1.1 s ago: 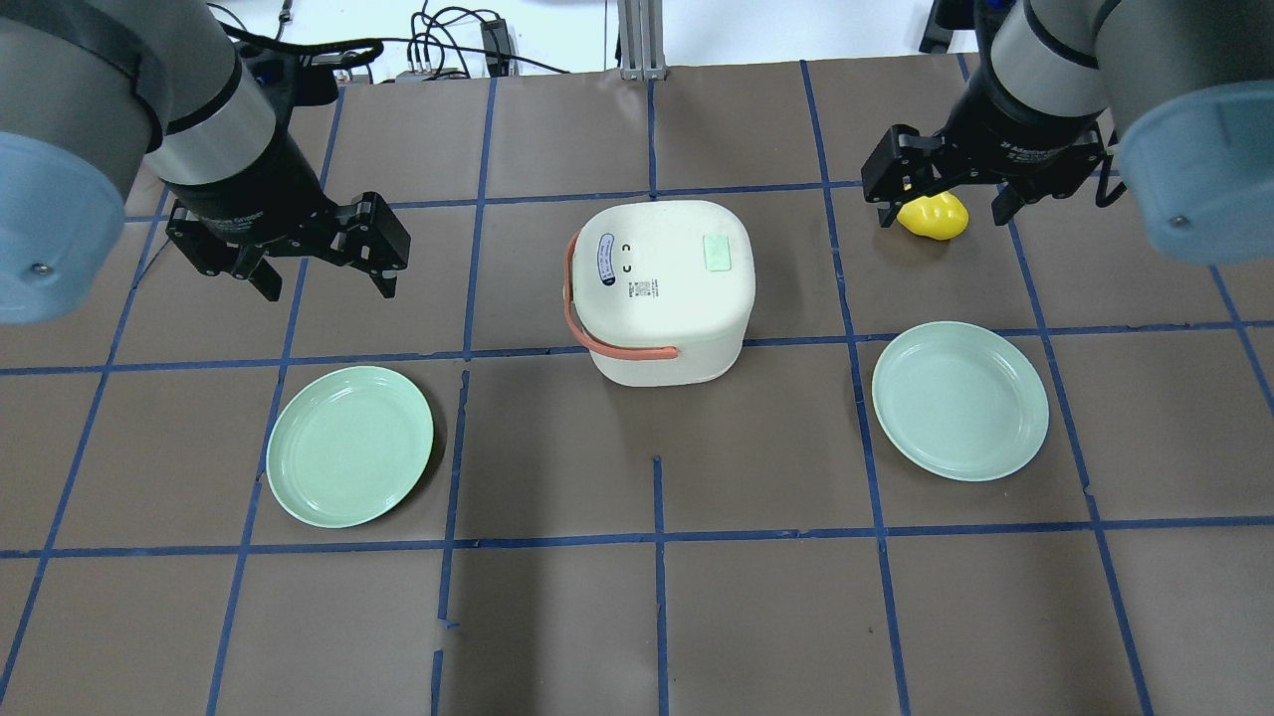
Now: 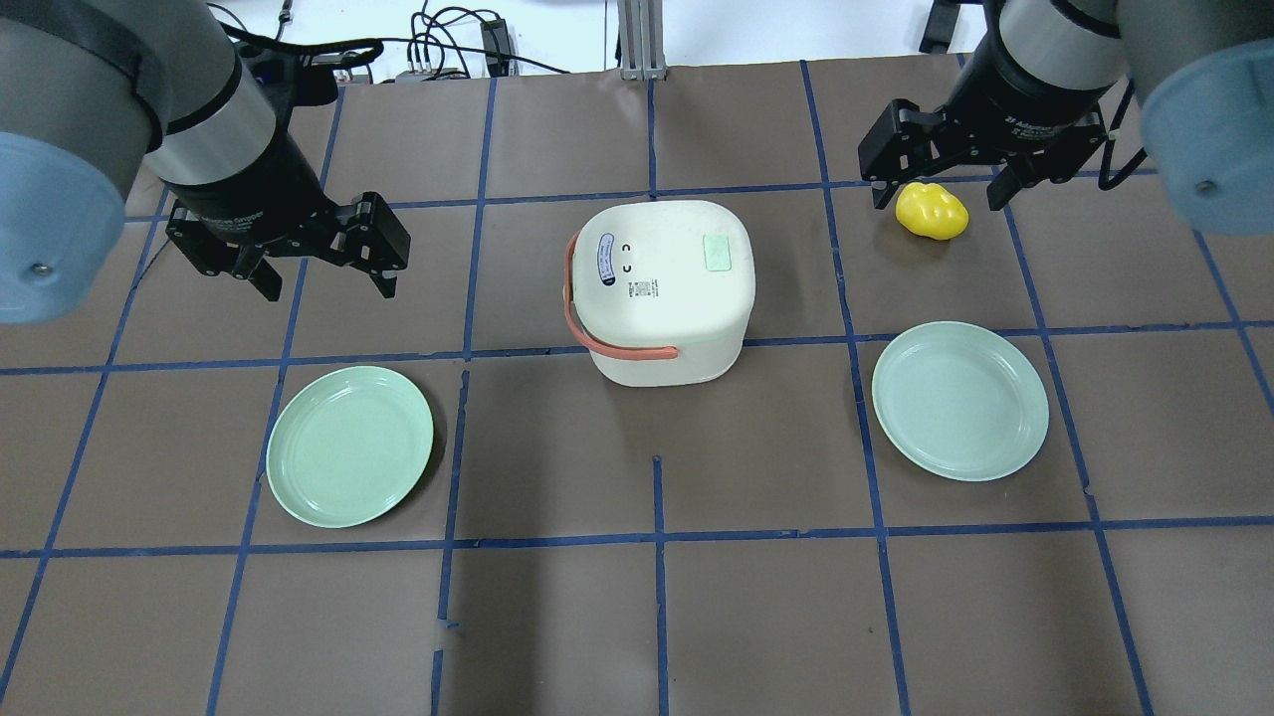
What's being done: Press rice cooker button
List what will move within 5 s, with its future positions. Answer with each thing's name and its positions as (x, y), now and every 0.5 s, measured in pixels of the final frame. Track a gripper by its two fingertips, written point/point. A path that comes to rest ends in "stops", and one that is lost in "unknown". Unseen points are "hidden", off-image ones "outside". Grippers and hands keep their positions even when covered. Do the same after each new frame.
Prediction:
robot's right gripper: (881, 198)/(988, 201) (879, 199)/(985, 202) (873, 202)/(977, 206) (874, 200)/(975, 204) (890, 193)/(929, 195) (844, 193)/(844, 193) (768, 208)/(769, 208) (743, 228)/(744, 228) (729, 243)/(730, 243) stops

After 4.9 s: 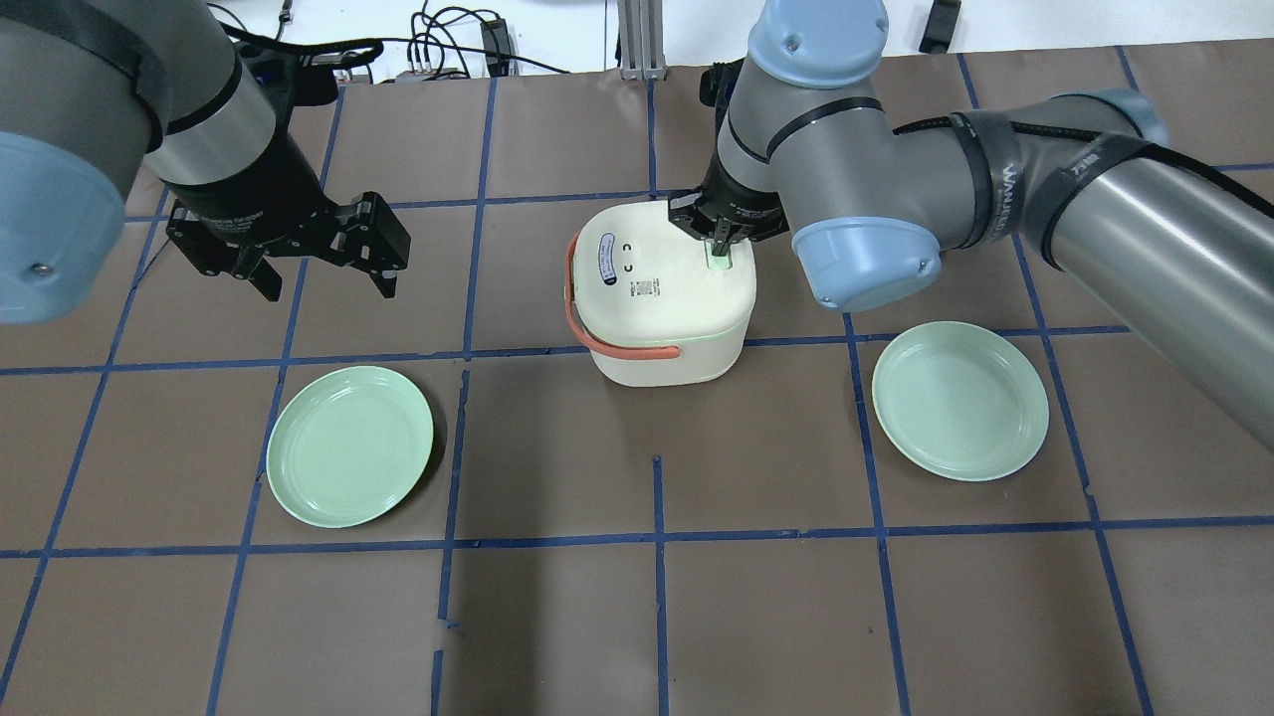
robot's right gripper: (721, 245)/(721, 245) (720, 239)/(721, 239) (726, 208)/(726, 208) (767, 152)/(792, 154) (803, 111)/(892, 123) (849, 119)/(947, 137) (868, 151)/(968, 170) (884, 147)/(986, 164) (881, 170)/(982, 181) (875, 193)/(975, 203) (879, 190)/(982, 199)

